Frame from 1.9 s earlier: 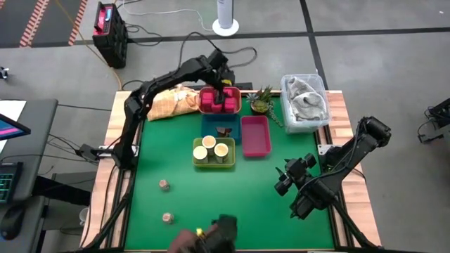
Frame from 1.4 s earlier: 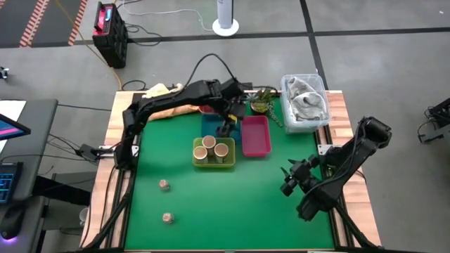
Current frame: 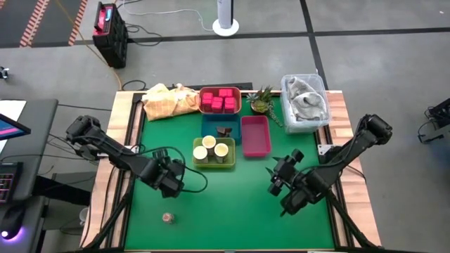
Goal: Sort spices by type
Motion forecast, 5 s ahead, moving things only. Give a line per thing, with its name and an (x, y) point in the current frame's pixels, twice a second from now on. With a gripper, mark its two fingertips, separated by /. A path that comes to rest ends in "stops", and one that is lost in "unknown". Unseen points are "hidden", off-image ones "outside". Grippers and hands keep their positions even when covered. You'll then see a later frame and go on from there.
small spice jar with pinkish lid: hidden hidden (164, 185) (166, 185) (171, 186) hidden hidden hidden hidden (224, 190) (224, 190)
robot's left gripper: (171, 165)/(174, 177) (168, 171)/(172, 182) (164, 174)/(168, 187) (163, 177)/(166, 189) (170, 182)/(172, 189) (199, 184)/(199, 193) (224, 188)/(223, 197) (227, 181)/(226, 194) (201, 190)/(199, 206) (181, 202)/(180, 219) (175, 206)/(175, 222)
robot's right gripper: (265, 167)/(273, 157) (263, 173)/(270, 162) (263, 173)/(269, 162) (263, 173)/(269, 162) (263, 173)/(269, 161) (264, 174)/(270, 163) stops

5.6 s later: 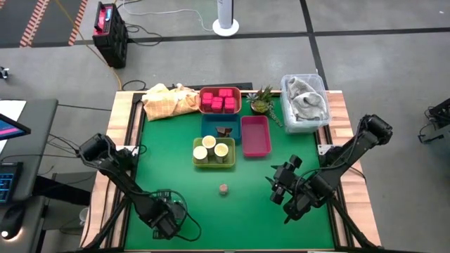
robot's left gripper: (167, 208)/(166, 223) (172, 208)/(171, 217) (194, 192)/(194, 201) (209, 185)/(209, 195) (215, 182)/(214, 195) (207, 168)/(208, 182) (206, 143)/(211, 159) (208, 151)/(210, 168) (204, 152)/(205, 169) (204, 157)/(203, 173) (200, 156)/(200, 173)
robot's right gripper: (265, 177)/(271, 166) (265, 177)/(271, 166) (264, 175)/(270, 164) (264, 175)/(270, 164) (264, 175)/(270, 164) (247, 182)/(251, 170) (225, 187)/(227, 175) (220, 196)/(223, 181) (222, 197)/(225, 183) (221, 195)/(225, 180) (219, 195)/(222, 182)

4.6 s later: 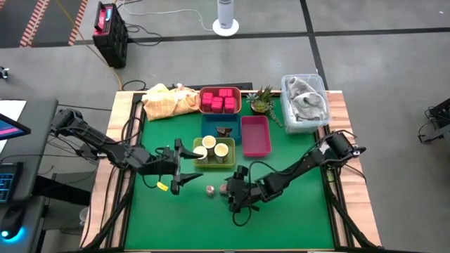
small spice jar with pinkish lid: (224, 190) (224, 189) (224, 188) hidden hidden hidden hidden hidden hidden (250, 129) (250, 129)
robot's left gripper: (203, 158)/(203, 174) (198, 156)/(197, 172) (198, 154)/(198, 169) (198, 153)/(198, 169) (198, 150)/(200, 165) (199, 145)/(201, 160) stops
robot's right gripper: (222, 194)/(225, 180) (218, 195)/(221, 181) (219, 192)/(222, 180) (223, 188)/(225, 179) (244, 166)/(249, 158) (242, 130)/(249, 124) (245, 124)/(252, 119) (243, 129)/(252, 124) (244, 127)/(254, 120) (231, 169)/(237, 155) (211, 190)/(216, 175)

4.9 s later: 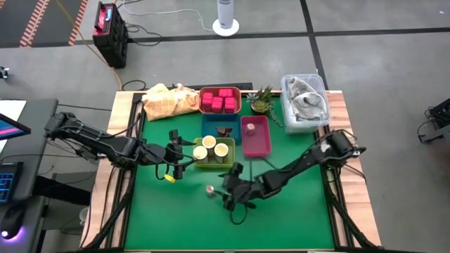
small spice jar with pinkish lid: (210, 190) (210, 190) hidden hidden hidden hidden hidden hidden hidden (252, 141) (252, 141)
robot's left gripper: (197, 145)/(199, 159) (196, 144)/(198, 158) (189, 141)/(190, 156) (189, 141)/(191, 155) (189, 141)/(191, 155) (190, 140)/(192, 155) (191, 139)/(193, 154) (191, 139)/(193, 154) (192, 139)/(194, 155) (193, 150)/(192, 166) (184, 163)/(180, 177)
robot's right gripper: (215, 191)/(219, 175) (207, 194)/(210, 177) (204, 199)/(206, 182) (207, 197)/(209, 183) (209, 194)/(210, 185) (236, 176)/(239, 167) (248, 146)/(254, 139) (247, 141)/(253, 134) (247, 140)/(255, 131) (265, 140)/(272, 130) (284, 143)/(286, 132)

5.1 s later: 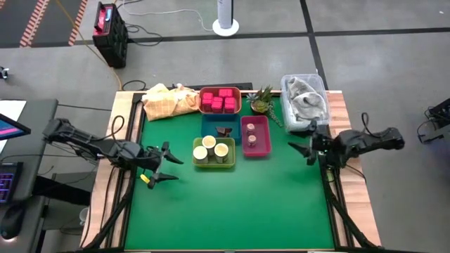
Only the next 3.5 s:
robot's right gripper: (288, 143)/(289, 131) (288, 147)/(288, 136) (284, 153)/(284, 142) stops

